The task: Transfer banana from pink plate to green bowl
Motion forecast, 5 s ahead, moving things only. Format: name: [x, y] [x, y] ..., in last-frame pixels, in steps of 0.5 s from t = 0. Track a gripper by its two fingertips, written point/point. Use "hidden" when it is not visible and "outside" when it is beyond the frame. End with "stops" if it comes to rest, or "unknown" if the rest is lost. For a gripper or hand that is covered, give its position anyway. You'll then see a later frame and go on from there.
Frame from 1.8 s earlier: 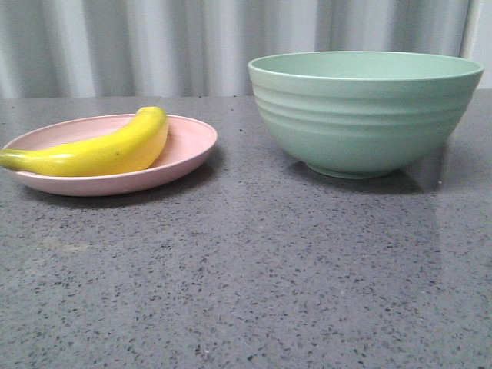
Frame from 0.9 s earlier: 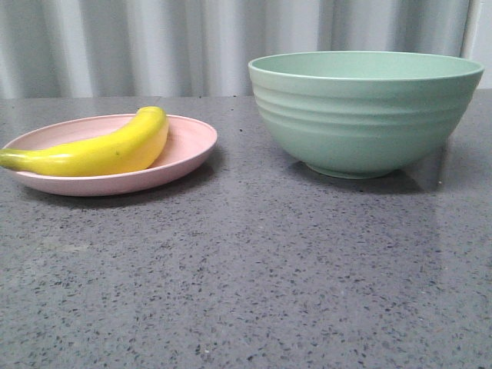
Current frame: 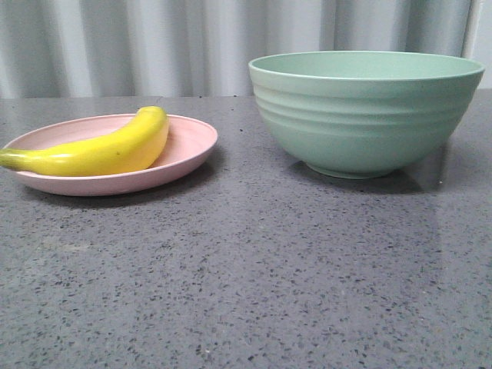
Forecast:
yellow banana: [98, 150] [98, 150] [98, 150] [98, 150] [98, 150] [98, 150] [98, 150] [98, 150] [98, 150] [93, 134] [86, 115]
left black gripper: outside outside outside outside outside outside outside [108, 101]/[45, 101] [129, 155]/[82, 138] [129, 150]/[90, 131] [128, 140]/[94, 118]

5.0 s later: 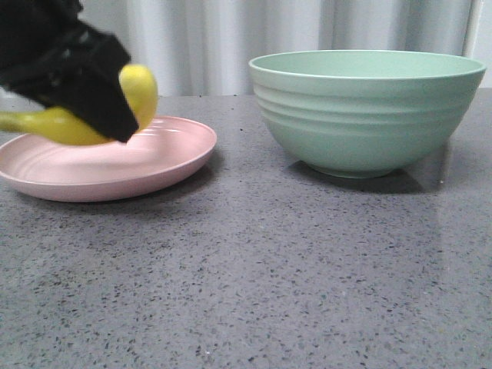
yellow banana: [86, 115] [145, 83] [205, 51] [259, 47] [311, 50] [363, 52] [375, 77] [375, 86] stops
left black gripper: [128, 140]/[94, 118] [190, 111]/[154, 89] [252, 83]/[215, 60] outside outside outside outside outside outside outside outside
right black gripper: outside outside [327, 22]/[298, 8] [352, 17]/[323, 5] [384, 10]/[354, 3] [416, 4]/[384, 0] [424, 13]/[364, 1] outside outside outside outside

